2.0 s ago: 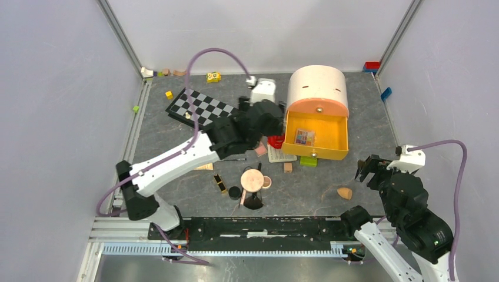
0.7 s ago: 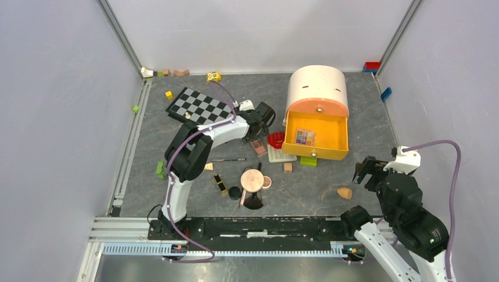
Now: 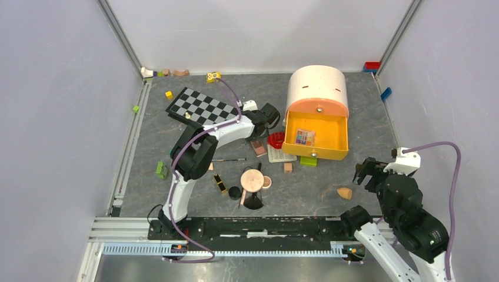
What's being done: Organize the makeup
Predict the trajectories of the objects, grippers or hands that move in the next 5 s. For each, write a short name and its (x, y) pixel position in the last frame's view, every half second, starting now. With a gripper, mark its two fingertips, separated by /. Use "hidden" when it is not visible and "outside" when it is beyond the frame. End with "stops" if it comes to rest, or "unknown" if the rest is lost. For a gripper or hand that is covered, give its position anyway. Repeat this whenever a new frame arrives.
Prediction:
pink blush palette: (258, 147) (257, 149) (252, 143) (273, 140) (294, 136) (304, 135) (306, 136) (309, 136) stops
robot's left gripper: (249, 140)/(261, 136) (249, 141)/(258, 138) (244, 132)/(255, 129) (250, 125)/(262, 125) (295, 116)/(307, 117) (302, 119)/(314, 120) (303, 125)/(314, 127) (306, 128)/(317, 129) (304, 128)/(320, 130) (309, 124)/(326, 126) (287, 125)/(303, 130)
robot's right gripper: (358, 164)/(383, 168) (359, 164)/(383, 169) (355, 162)/(379, 165) (338, 158)/(359, 157) (358, 158)/(381, 162) (364, 162)/(389, 167) (366, 164)/(392, 169) stops

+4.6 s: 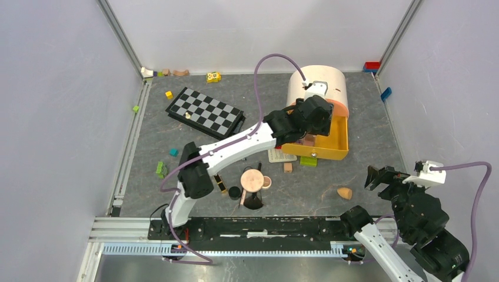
black mascara tube: (239, 125) hidden hidden hidden (239, 125) (239, 125) (239, 125) (243, 115) (280, 116) (303, 119) (317, 123)
robot's left gripper: (311, 121)/(328, 125) (269, 120)/(285, 123) (248, 128)/(259, 129) (241, 126)/(251, 127) (238, 125)/(248, 126) (234, 126)/(243, 127) (236, 128)/(239, 128) (242, 117)/(245, 118) (275, 120)/(277, 120) (305, 126)/(308, 126) (316, 130)/(318, 130)
robot's right gripper: (371, 165)/(397, 171) (366, 166)/(392, 171) (364, 166)/(389, 171) (360, 167)/(386, 171) (358, 167)/(383, 171) (356, 167)/(381, 171) (356, 168)/(381, 171) (356, 167)/(381, 171) (357, 167)/(382, 171) (361, 168)/(386, 173) (363, 169)/(388, 174)

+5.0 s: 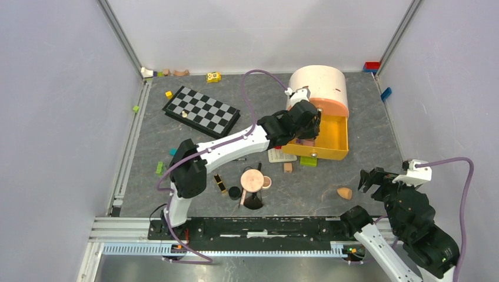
black mascara tube: (318, 123) (322, 132) (323, 137) (319, 136) stops
black and gold lipstick: (221, 185) (221, 185) (221, 185) (221, 185) (221, 185) (221, 185) (221, 185) (221, 185) (221, 185) (218, 185) (220, 170)
robot's left gripper: (316, 130)/(318, 130) (320, 135)/(323, 135) (319, 135)/(328, 134) (320, 132)/(329, 132) (317, 124)/(328, 125) (246, 131)/(266, 132) (206, 157)/(228, 152) (202, 181)/(220, 174) (207, 186)/(223, 180) (213, 187)/(221, 184) (218, 175)/(223, 173)
robot's right gripper: (363, 169)/(388, 174) (365, 170)/(391, 175) (367, 170)/(393, 175) (367, 170)/(393, 175) (366, 170)/(392, 175) (360, 168)/(385, 173) (353, 167)/(378, 170) (350, 167)/(375, 170) stops

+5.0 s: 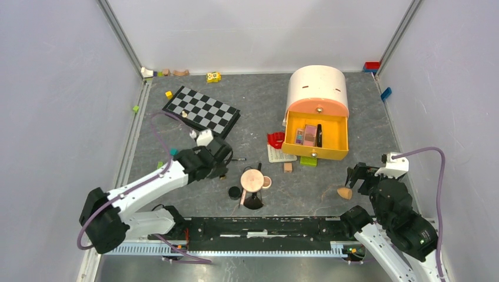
black and gold lipstick: (220, 169) hidden hidden hidden hidden hidden (333, 137) stops
robot's left gripper: (219, 170)/(224, 169) (279, 121)/(285, 121) (333, 129)/(338, 130) (332, 131)/(337, 132) (330, 136)/(335, 137) (331, 135)/(336, 136) (328, 135)/(338, 136) (328, 127)/(339, 129) (300, 115)/(313, 118) (229, 168)/(241, 167) (221, 189)/(235, 188)
robot's right gripper: (349, 167)/(374, 170) (356, 166)/(381, 170) (366, 165)/(393, 171) (369, 166)/(396, 172) (373, 166)/(399, 173) (376, 170)/(402, 178) (380, 169)/(405, 178) (379, 169)/(405, 178) (374, 169)/(400, 176) (359, 167)/(384, 172) (355, 168)/(380, 172)

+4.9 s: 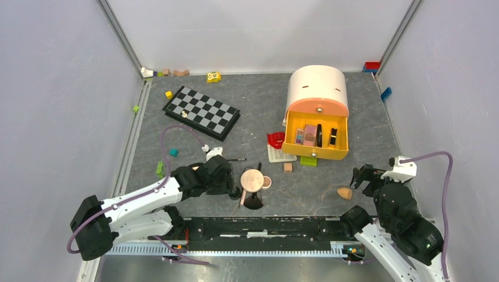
small round black jar: (235, 192) (235, 192) (233, 191) (233, 182) (249, 166) (269, 149) (291, 132) hidden hidden hidden hidden
robot's left gripper: (221, 189)/(235, 188) (225, 193)/(240, 193) (226, 194)/(238, 194) (226, 185)/(237, 185) (237, 170)/(248, 169) (261, 152)/(272, 152) (287, 134)/(299, 134) (299, 128)/(310, 129) stops

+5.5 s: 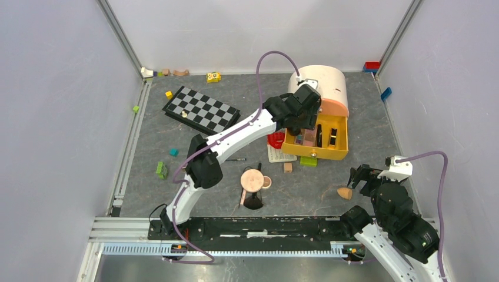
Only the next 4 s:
robot's left gripper: (298, 121)/(313, 124) (291, 107)/(308, 111) (238, 128)/(254, 130) (209, 157)/(225, 152) (196, 173)/(209, 161) (195, 179)/(204, 165) (191, 175)/(197, 161) (193, 174)/(196, 167) (195, 170)/(195, 169)

